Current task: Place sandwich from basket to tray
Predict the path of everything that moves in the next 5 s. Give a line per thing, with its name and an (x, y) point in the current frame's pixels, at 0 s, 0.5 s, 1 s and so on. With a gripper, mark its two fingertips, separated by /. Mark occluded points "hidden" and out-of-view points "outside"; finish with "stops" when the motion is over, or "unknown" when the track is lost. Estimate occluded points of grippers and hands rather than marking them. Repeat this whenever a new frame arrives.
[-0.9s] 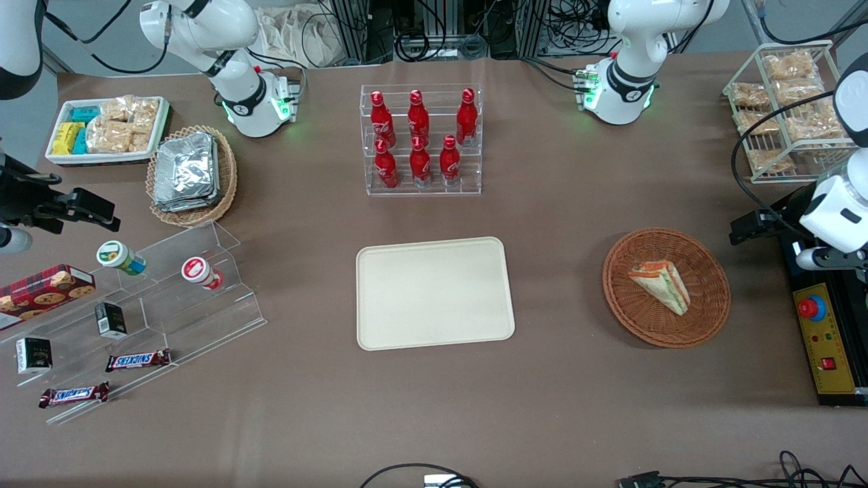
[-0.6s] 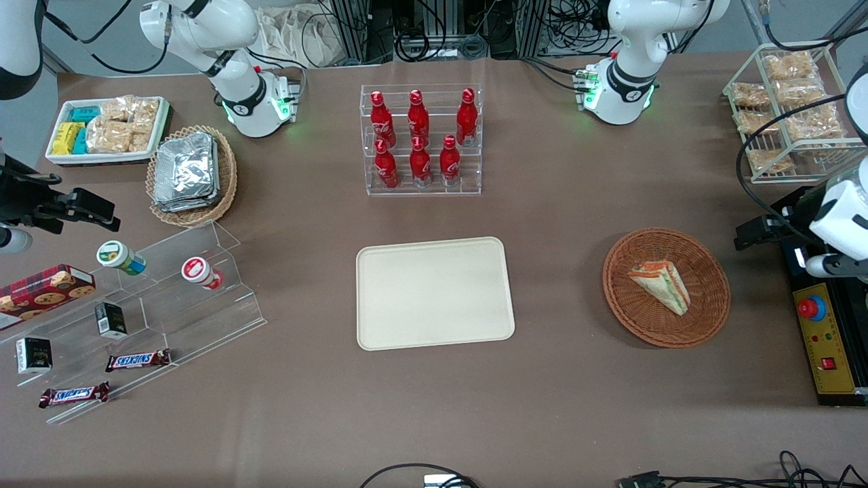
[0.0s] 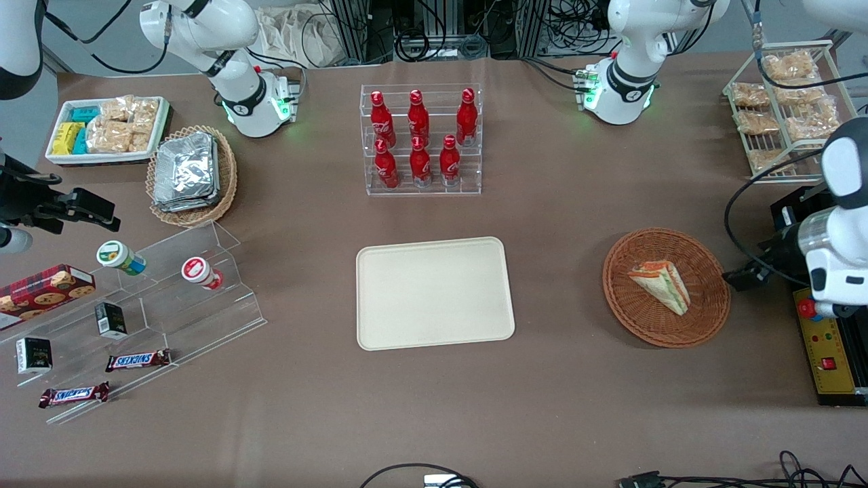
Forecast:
triangular wrapped sandwich: (662, 285) (662, 285) (662, 285) (662, 285) (663, 285) (675, 282) (675, 277) (562, 296) hidden (491, 300) (491, 300)
gripper: (728, 277)/(760, 248) (685, 290)/(704, 259) (668, 289)/(687, 260) (662, 288)/(681, 259) (658, 287)/(672, 265) (677, 278)/(685, 270) (688, 267)/(695, 263) (559, 288)/(566, 287) (493, 286)/(499, 286) (488, 286)/(504, 286) (477, 290)/(515, 287)

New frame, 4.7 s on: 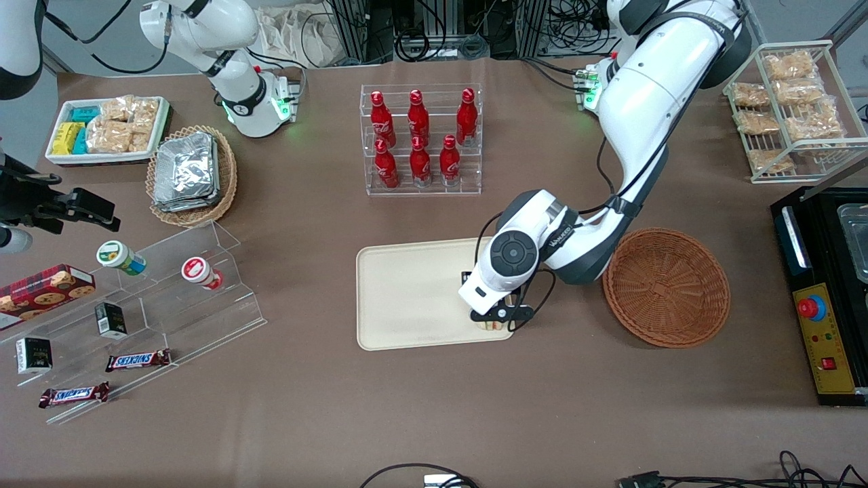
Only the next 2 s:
gripper: (478, 285)/(506, 283) (492, 286)/(532, 280) (534, 254)/(576, 244) (599, 230)/(645, 222) (688, 228)/(736, 216)

